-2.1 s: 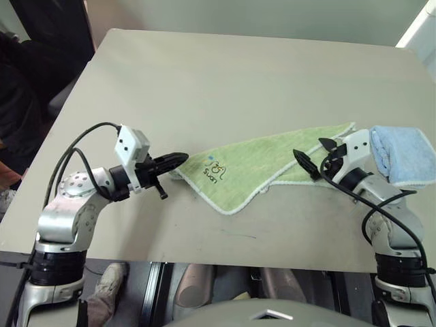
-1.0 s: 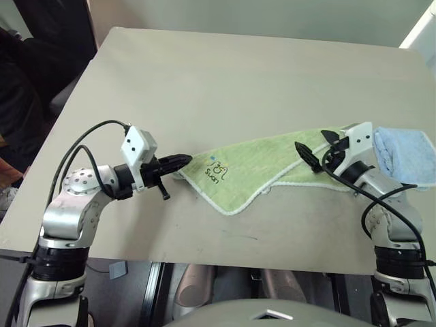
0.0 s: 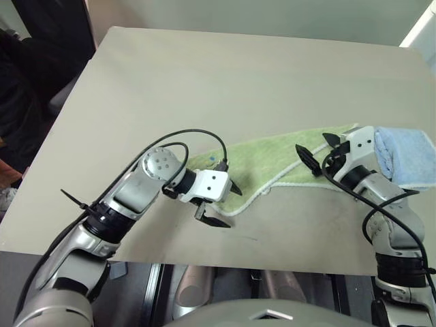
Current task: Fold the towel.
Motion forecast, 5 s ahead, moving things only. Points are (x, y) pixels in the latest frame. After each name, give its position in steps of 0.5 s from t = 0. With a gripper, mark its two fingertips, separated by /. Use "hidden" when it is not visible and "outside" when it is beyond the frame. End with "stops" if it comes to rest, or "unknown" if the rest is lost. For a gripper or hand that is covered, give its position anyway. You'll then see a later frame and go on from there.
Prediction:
green towel: (259, 166) (260, 166) (264, 166) (266, 166) (270, 168) (270, 168) (270, 168) (270, 168) (267, 150) (263, 121) (258, 81)
left gripper: (243, 195)/(231, 227) (240, 199)/(229, 224) (233, 208)/(232, 212) (223, 204)/(222, 208) (219, 200)/(218, 203) (219, 200)/(218, 203) (219, 200)/(218, 204) (220, 201)/(218, 205) (206, 152)/(205, 156) (182, 71)/(183, 74) (157, 33)/(158, 36)
right gripper: (296, 144)/(322, 134) (299, 146)/(327, 135) (307, 144)/(335, 130) (337, 144)/(364, 119) (345, 156)/(356, 126) (360, 156)/(367, 124) (360, 144)/(360, 141) (361, 141)/(361, 139) (367, 125)/(367, 122) (376, 101)/(377, 98) (391, 68)/(392, 64)

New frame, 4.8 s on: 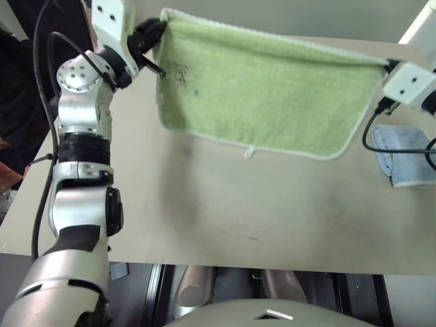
green towel: (264, 88) (249, 70) (244, 142) (240, 143) (236, 137) (235, 136) (235, 136) (235, 136) (235, 136) (242, 137) (239, 137)
left gripper: (166, 22)/(167, 25) (143, 50)/(144, 52) (146, 138)/(146, 141) (148, 125)/(149, 127) (152, 113)/(153, 116) (154, 110)/(159, 113) (129, 97)/(150, 96) (149, 89)/(172, 96) (182, 83)/(202, 102) (198, 82)/(218, 107) (203, 84)/(222, 109)
right gripper: (385, 66)/(386, 63) (399, 70)/(401, 66) (349, 176)/(354, 171) (338, 156)/(341, 151) (328, 136)/(330, 131) (328, 140)/(337, 124) (345, 145)/(369, 128) (330, 143)/(350, 140) (306, 140)/(318, 153) (309, 143)/(316, 162) (312, 141)/(318, 161)

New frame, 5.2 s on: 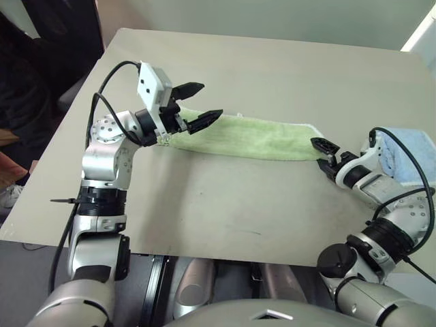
green towel: (236, 137) (243, 138) (271, 141) (269, 139) (255, 139) (255, 139) (254, 139) (255, 136) (258, 135) (258, 140) (259, 141)
left gripper: (204, 85)/(223, 110) (205, 84)/(224, 110) (209, 88)/(227, 114) (217, 97)/(235, 121) (217, 113)/(236, 132) (209, 123)/(230, 137) (198, 149)/(217, 150) (192, 157)/(204, 147) (195, 149)/(202, 135) (196, 145)/(204, 130) (197, 141)/(204, 125)
right gripper: (311, 139)/(317, 159) (324, 151)/(328, 161) (355, 147)/(358, 155) (329, 127)/(333, 130) (282, 145)/(294, 137) (277, 142)/(297, 131) (291, 136)/(298, 133) (293, 121)/(298, 118) (295, 117)/(303, 113) (292, 131)/(307, 123) (298, 117)/(322, 105)

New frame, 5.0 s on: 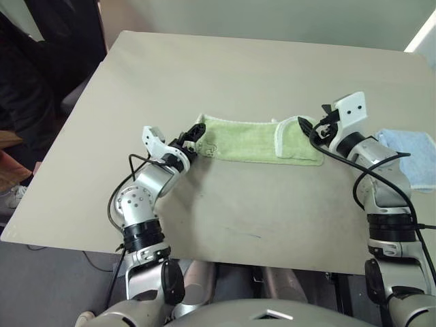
green towel: (259, 141) (260, 143) (262, 142) (265, 140) (268, 138) (268, 138) (265, 137) (265, 137) (267, 137) (268, 137) (277, 138)
left gripper: (197, 141)/(204, 124) (199, 138)/(201, 132) (221, 131)/(227, 129) (253, 125)/(266, 128) (285, 118)/(305, 127) (250, 116)/(267, 122) (249, 136)/(252, 137) (244, 136)/(247, 136) (224, 125)/(228, 120) (241, 138)/(250, 131) (258, 143)/(262, 140)
right gripper: (298, 117)/(322, 106) (300, 115)/(324, 104) (307, 116)/(332, 107) (317, 116)/(343, 110) (328, 117)/(354, 114) (316, 120)/(327, 119) (271, 142)/(275, 141) (275, 141)/(277, 138) (303, 114)/(305, 112) (304, 112)/(306, 110) (303, 132)/(305, 130)

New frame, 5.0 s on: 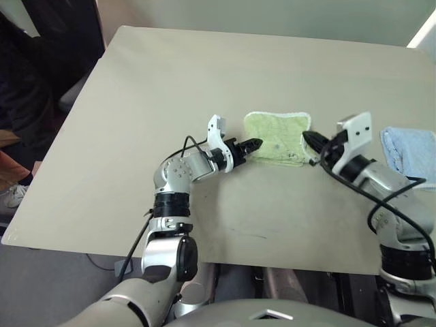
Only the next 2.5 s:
green towel: (278, 138) (215, 137) (139, 135) (93, 135) (90, 138) (82, 141)
left gripper: (260, 144)/(262, 140) (198, 147)/(200, 144) (126, 152)/(126, 148) (93, 155)/(96, 152) (135, 148)/(150, 151) (174, 120)/(201, 131)

